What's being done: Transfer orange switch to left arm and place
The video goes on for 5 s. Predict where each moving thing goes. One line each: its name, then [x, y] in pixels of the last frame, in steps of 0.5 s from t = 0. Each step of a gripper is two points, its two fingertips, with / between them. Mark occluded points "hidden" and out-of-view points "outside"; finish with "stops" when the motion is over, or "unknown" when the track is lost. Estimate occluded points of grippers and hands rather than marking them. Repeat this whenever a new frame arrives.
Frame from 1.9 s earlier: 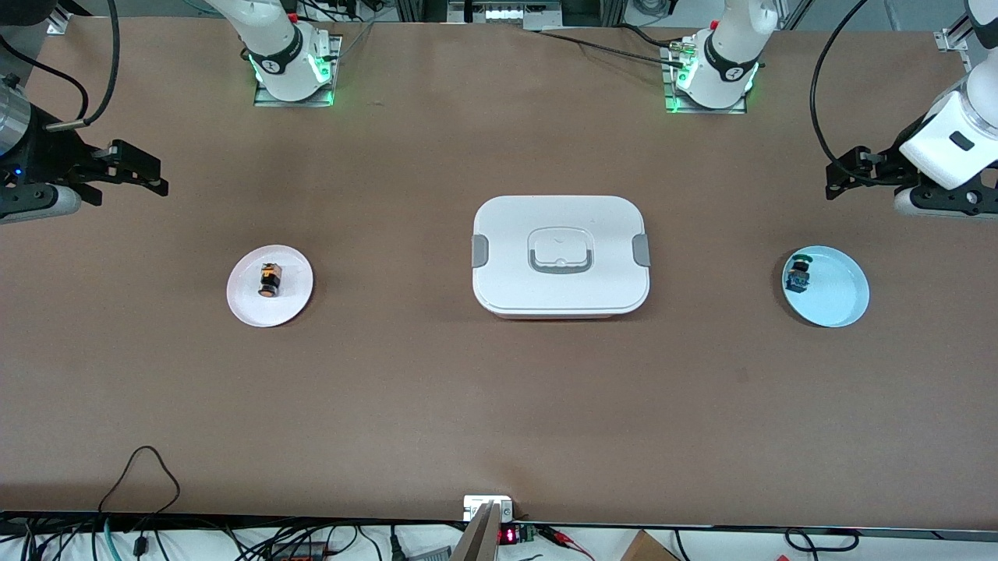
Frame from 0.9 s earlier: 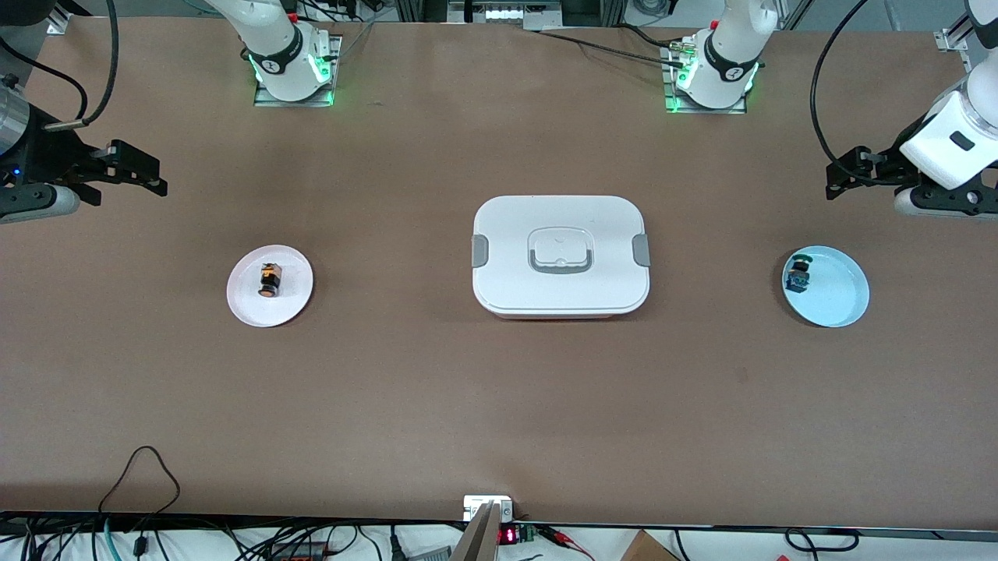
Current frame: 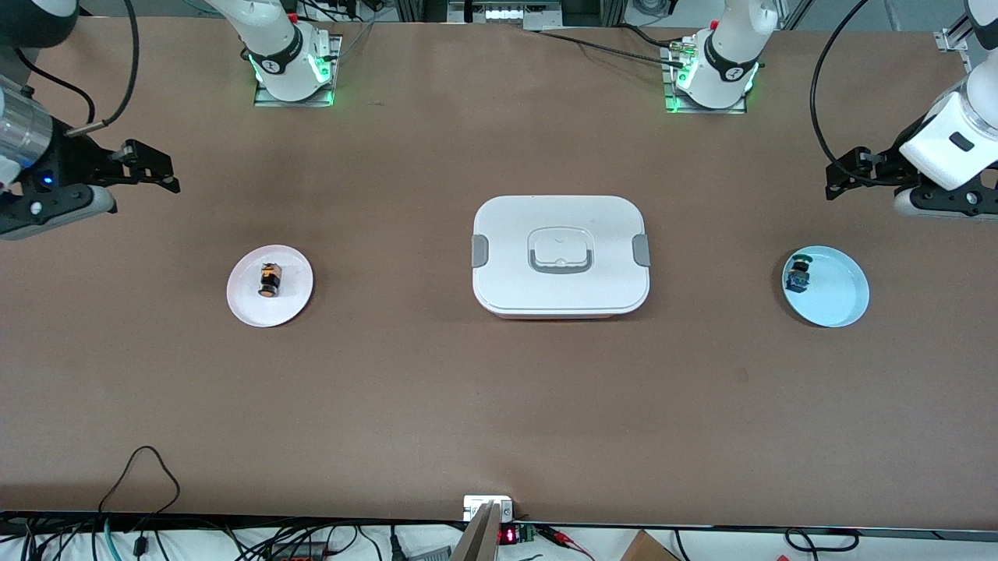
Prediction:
robot's right gripper: [117, 206]/[174, 188] [156, 233]/[199, 198] [206, 267]/[228, 224] [238, 283]/[250, 242] [251, 295]/[261, 257] [257, 296]/[267, 258] [262, 297]/[271, 259] [263, 298]/[273, 262] stops

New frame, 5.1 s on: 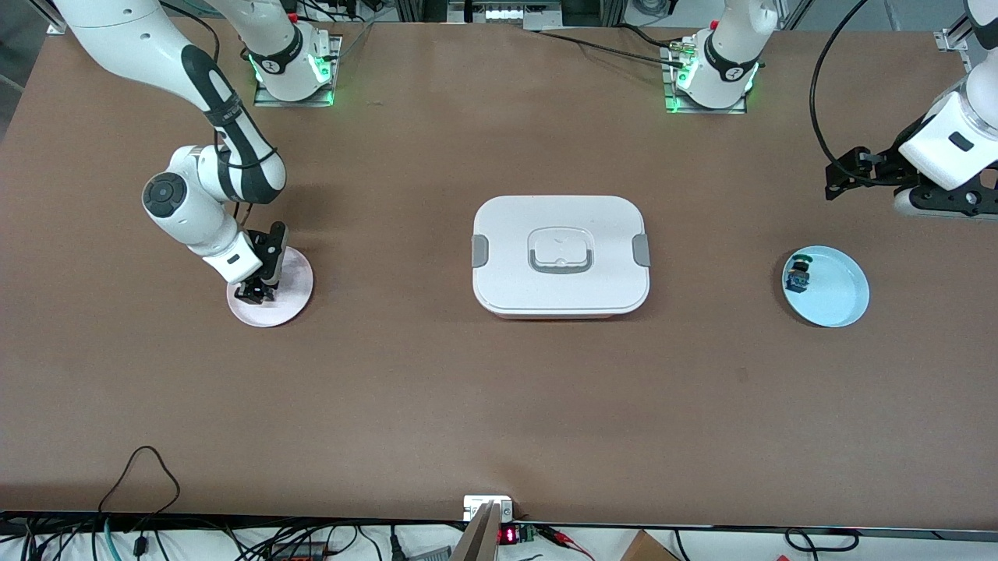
orange and black switch: [270, 280] [270, 280] [270, 280] [287, 275] [339, 265] [407, 246] [477, 215] [541, 192] [584, 193] [594, 193] [594, 193]
robot's left gripper: [830, 195]/[892, 199] [830, 195]/[893, 199] [830, 195]/[893, 199] [830, 195]/[893, 199] [831, 195]/[894, 199] [821, 185]/[881, 189] [771, 158]/[812, 165] [728, 164]/[736, 177] [680, 178]/[672, 201] [628, 185]/[615, 202] [603, 182]/[597, 193]
robot's right gripper: [267, 298]/[274, 271] [267, 298]/[274, 271] [267, 300]/[274, 273] [278, 294]/[282, 264] [339, 285]/[346, 252] [412, 266]/[418, 228] [484, 241]/[488, 196] [552, 214]/[557, 168] [600, 213]/[607, 166] stops

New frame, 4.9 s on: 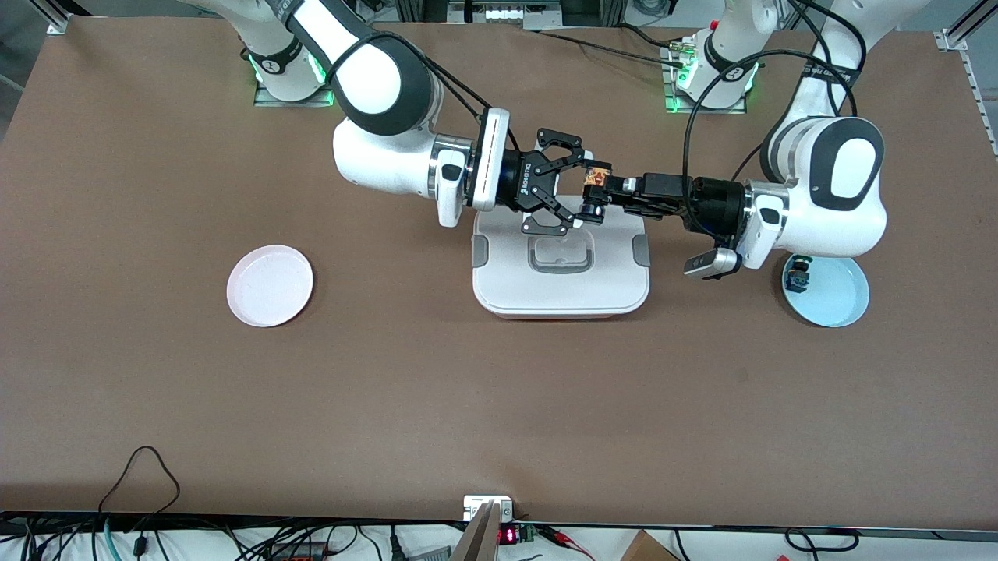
orange and black switch: [594, 193] [594, 193] [594, 193] [599, 198] [646, 216] [714, 235] [784, 255] [845, 272] [848, 291] [840, 294] [834, 295]
robot's left gripper: [607, 184]/[600, 195] [598, 181]/[592, 189] [596, 182]/[591, 188] [598, 188]/[594, 194] [642, 204]/[645, 213] [705, 221]/[715, 233] [787, 239]/[798, 254] [860, 258]/[867, 274] [857, 283]/[859, 298] [851, 288]/[851, 303] [843, 286]/[843, 302]
robot's right gripper: [602, 216]/[610, 169] [603, 216]/[610, 169] [599, 220]/[608, 168] [585, 234]/[596, 171] [501, 261]/[502, 191] [365, 250]/[358, 182] [224, 216]/[221, 152] [123, 206]/[142, 151] [59, 192]/[96, 138] [71, 183]/[132, 149] [64, 193]/[136, 181]

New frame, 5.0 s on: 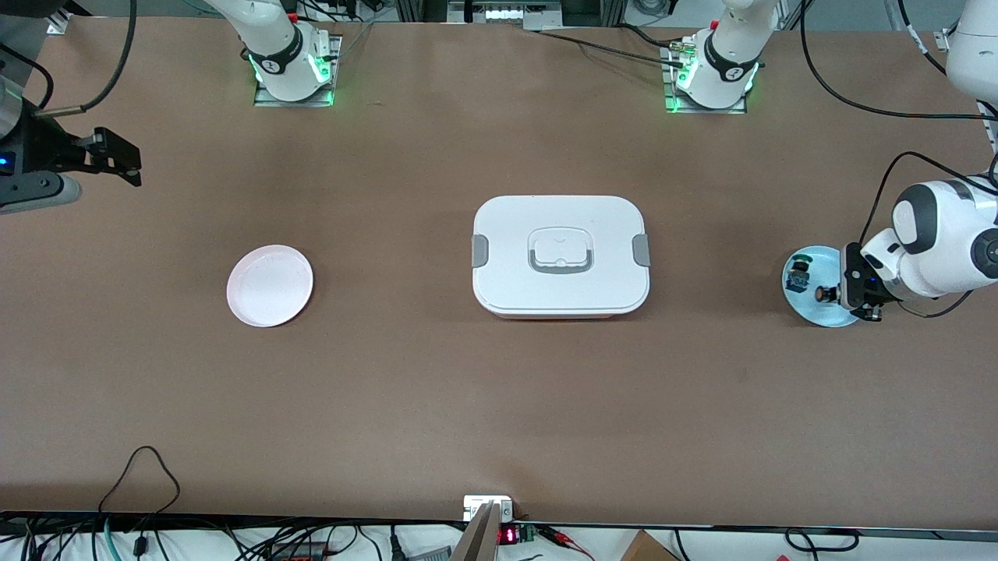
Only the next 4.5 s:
robot's left gripper: [843, 286]/[843, 301] [852, 269]/[852, 309] [880, 229]/[896, 274] [825, 224]/[862, 255] [794, 223]/[848, 234] [845, 244]/[913, 243] [843, 224]/[909, 222] [824, 212]/[886, 211] stops
robot's right gripper: [63, 192]/[135, 180] [111, 219]/[175, 213] [128, 212]/[188, 207] stops

